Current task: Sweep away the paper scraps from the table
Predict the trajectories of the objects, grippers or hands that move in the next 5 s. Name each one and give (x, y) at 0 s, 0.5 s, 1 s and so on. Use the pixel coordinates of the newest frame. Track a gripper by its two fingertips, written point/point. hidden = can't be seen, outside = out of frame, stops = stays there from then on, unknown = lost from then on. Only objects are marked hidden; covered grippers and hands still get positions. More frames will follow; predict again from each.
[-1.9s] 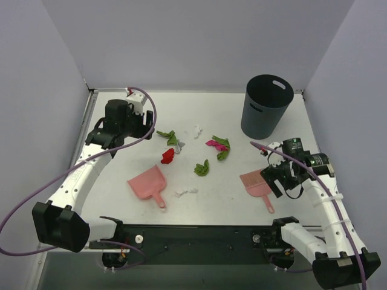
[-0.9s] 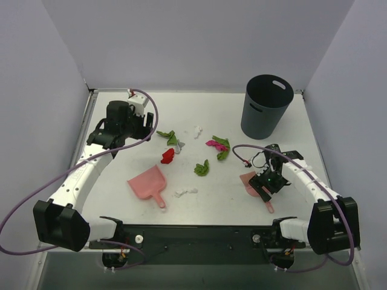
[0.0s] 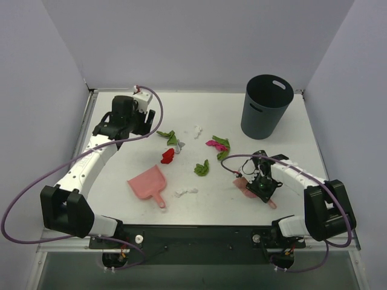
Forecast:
pink hand brush: (250, 189) (250, 184) (249, 173) (240, 164) (234, 158) (230, 155) (228, 154) (227, 154) (226, 154) (224, 155) (222, 155)
robot's left gripper: (134, 121)/(150, 127) (145, 124)/(159, 131) (197, 149)/(204, 157) (225, 153)/(229, 157) (232, 155)/(232, 155) (222, 144)/(222, 144) (222, 151)/(222, 151) (222, 151)/(222, 151) (222, 151)/(222, 151) (220, 149)/(220, 148) (202, 149)/(204, 163)
robot's right gripper: (265, 202)/(267, 199) (268, 194)/(269, 191) (268, 185)/(270, 182) (258, 174)/(259, 171) (256, 171)/(257, 168) (252, 180)/(263, 162) (246, 172)/(252, 156) (248, 169)/(251, 161) (250, 167)/(251, 163) (249, 166)/(250, 163) (244, 172)/(245, 170)

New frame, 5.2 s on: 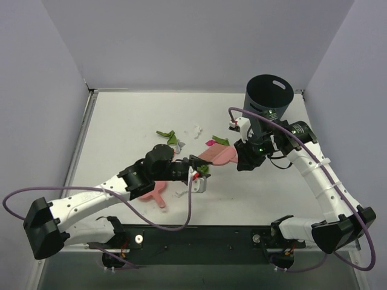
pink hand brush: (221, 155) (222, 158) (221, 162) (219, 167) (218, 166) (227, 166) (241, 166) (242, 160) (244, 158) (247, 158) (248, 157)
pink dustpan: (149, 185) (149, 185) (149, 185) (149, 185) (149, 185) (149, 185) (149, 185) (149, 185) (149, 185) (145, 178) (138, 174)
robot's left gripper: (212, 163)/(211, 176) (217, 159)/(217, 162) (212, 152)/(212, 155) (212, 164)/(212, 167) (212, 164)/(212, 167) (211, 164)/(211, 166) (159, 140)/(174, 147) (138, 181)/(151, 177) (157, 175)/(168, 173) (161, 178)/(164, 178) (148, 180)/(149, 180)
robot's right gripper: (238, 169)/(240, 167) (237, 170)/(239, 169) (244, 173)/(254, 153) (235, 168)/(239, 155) (232, 168)/(233, 160) (231, 164)/(231, 164) (251, 162)/(251, 161) (251, 154)/(252, 154) (254, 153)/(254, 153) (256, 154)/(257, 153) (257, 154)/(257, 154)

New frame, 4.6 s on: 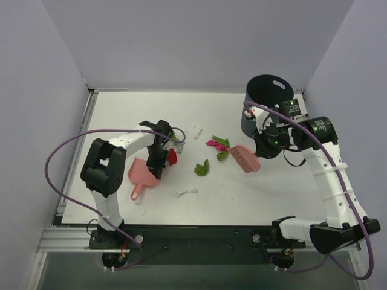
pink hand brush: (247, 158) (248, 157) (249, 157) (248, 157) (248, 157) (248, 157) (246, 156) (239, 152) (230, 147) (221, 153) (210, 161)
pink dustpan: (144, 175) (138, 174) (138, 174) (140, 174) (140, 175) (141, 176) (141, 177) (141, 179) (143, 185) (150, 197) (160, 194)
crumpled green paper ball: (202, 169) (202, 169) (202, 169) (202, 169) (202, 169) (202, 169) (202, 169) (202, 169) (202, 169) (202, 169) (197, 175)
robot's left gripper: (158, 179)/(160, 179) (143, 184)/(143, 185) (145, 185)/(146, 187) (131, 157)/(138, 165) (116, 166)/(122, 179) (120, 173)/(125, 186) (122, 175)/(126, 186) (123, 180)/(126, 186) (123, 183)/(124, 191) (132, 196)/(131, 202) (139, 193)/(140, 199)
robot's right gripper: (257, 154)/(257, 154) (258, 154)/(258, 153) (258, 154)/(259, 154) (258, 154)/(258, 154) (257, 154)/(257, 153) (257, 154)/(258, 154) (256, 153)/(256, 153) (248, 149)/(249, 149) (234, 143)/(234, 143) (222, 150)/(222, 150) (211, 158)/(211, 158)

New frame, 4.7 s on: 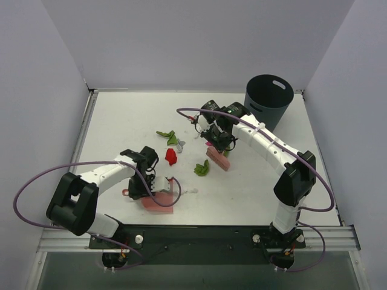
pink hand brush: (219, 156) (204, 164) (195, 168) (210, 168) (220, 182) (204, 184) (223, 169) (236, 134) (230, 133) (220, 143) (221, 142)
pink dustpan: (154, 196) (163, 192) (171, 189) (172, 189) (173, 189) (177, 188) (181, 186) (193, 173) (198, 167) (201, 164) (202, 165)
crumpled green paper ball: (202, 169) (193, 179) (187, 187) (190, 185) (192, 183) (187, 180) (190, 178) (202, 166) (207, 163) (209, 165) (207, 167)
long green paper scrap: (223, 147) (223, 147) (223, 147) (223, 147) (223, 147) (223, 147) (223, 147) (223, 147) (219, 151) (214, 157) (213, 160)
magenta paper scrap: (216, 145) (216, 145) (216, 145) (216, 145) (216, 145) (216, 145) (216, 145) (216, 145) (214, 151) (211, 157) (210, 158)
twisted white paper strip: (186, 192) (187, 195) (188, 198) (188, 198) (188, 198) (184, 192) (186, 188) (196, 175) (200, 170) stops
robot's left gripper: (136, 194)/(135, 200) (141, 191)/(142, 198) (150, 190)/(151, 197) (152, 191)/(153, 197) (152, 190)/(154, 196) (155, 191)/(157, 197) (160, 190)/(162, 196) (173, 176)/(176, 182) (179, 170)/(182, 175) stops
robot's right gripper: (220, 152)/(220, 152) (205, 162)/(205, 162) (193, 163)/(194, 162) (224, 144)/(225, 144) (226, 171)/(226, 171) (204, 173)/(204, 173) (224, 167)/(225, 167) (243, 127)/(243, 127) (231, 123)/(231, 122) (218, 139)/(219, 138) (219, 138)/(219, 138)

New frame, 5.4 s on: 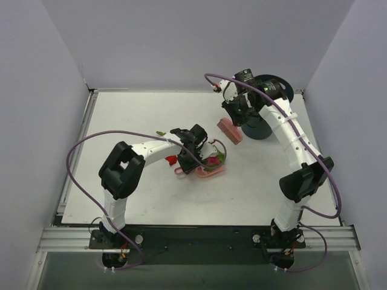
pink hand brush: (231, 129) (235, 132) (248, 133) (261, 132) (280, 143) (292, 142) (290, 133) (280, 127) (272, 132) (281, 128) (274, 112)
pink dustpan: (206, 164) (209, 160) (217, 145) (224, 129) (232, 110) (228, 110) (225, 104) (223, 90) (222, 81) (224, 76) (224, 76)
dark grey bin: (266, 107) (266, 107) (266, 107) (266, 107) (266, 107) (266, 107) (265, 106) (261, 106) (249, 106) stops
crumpled green paper ball: (210, 164) (213, 160) (220, 147) (227, 133) (234, 118) (230, 119) (226, 114) (224, 103) (223, 95) (225, 92) (226, 92)
long green paper scrap: (218, 158) (221, 153) (228, 139) (234, 125) (241, 109) (237, 113) (234, 107) (233, 96) (231, 88) (231, 83) (232, 84)
magenta paper scrap: (212, 159) (215, 155) (222, 141) (229, 126) (236, 109) (231, 112) (229, 106) (227, 94) (225, 85) (225, 77) (226, 79)
robot's left gripper: (185, 168)/(188, 174) (189, 164)/(191, 170) (194, 156)/(197, 162) (197, 150)/(200, 155) (213, 111)/(216, 117) (207, 116)/(210, 123) (202, 115)/(206, 122) (200, 96)/(204, 103) (198, 89)/(202, 95) (202, 84)/(206, 90) (204, 91)/(208, 98)
robot's right gripper: (234, 125)/(235, 124) (239, 127)/(239, 127) (232, 136)/(232, 136) (251, 119)/(252, 118) (288, 146)/(289, 146) (304, 133)/(304, 133) (297, 117)/(298, 117) (285, 122)/(285, 122) (276, 132)/(276, 132) (288, 126)/(288, 126) (279, 102)/(280, 102)

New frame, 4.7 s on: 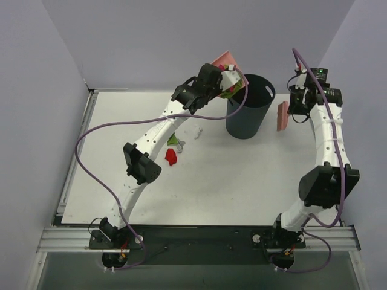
pink hand brush: (284, 115) (268, 109) (256, 123) (251, 132) (257, 132) (257, 138) (256, 138) (254, 140) (250, 147) (239, 153) (221, 150)
pink dustpan: (225, 76) (223, 75) (218, 71) (211, 73) (200, 80) (212, 82) (194, 43) (173, 56) (175, 90) (187, 107) (161, 115)
dark grey bin: (249, 106) (245, 106) (229, 110) (212, 114) (206, 113) (209, 111) (209, 111) (209, 111) (212, 112) (226, 119) (243, 127)
crumpled green paper ball: (227, 92) (225, 92) (219, 90) (212, 91) (205, 100) hidden hidden hidden hidden hidden hidden
long green paper scrap: (233, 83) (232, 85) (227, 80) (219, 80) hidden hidden hidden hidden hidden hidden hidden
small white paper scrap: (198, 131) (198, 131) (198, 131) (189, 130) (184, 129) hidden (184, 129) stops
robot's left gripper: (204, 86)/(208, 92) (201, 89)/(206, 95) (194, 82)/(199, 89) (189, 80)/(192, 87) (179, 81)/(180, 88) (195, 71)/(192, 77) (189, 46)/(187, 54) (136, 64)/(143, 70) (157, 106)/(163, 109) (181, 116)/(187, 120) (146, 128)/(152, 131)
robot's right gripper: (289, 112)/(289, 112) (273, 100)/(273, 100) (263, 119)/(263, 119) (258, 131)/(258, 131) (266, 131)/(267, 131) (267, 137)/(267, 137) (266, 137)/(266, 137) (266, 137)/(266, 137) (257, 145)/(258, 145) (258, 151)/(258, 151) (229, 148)/(230, 148)

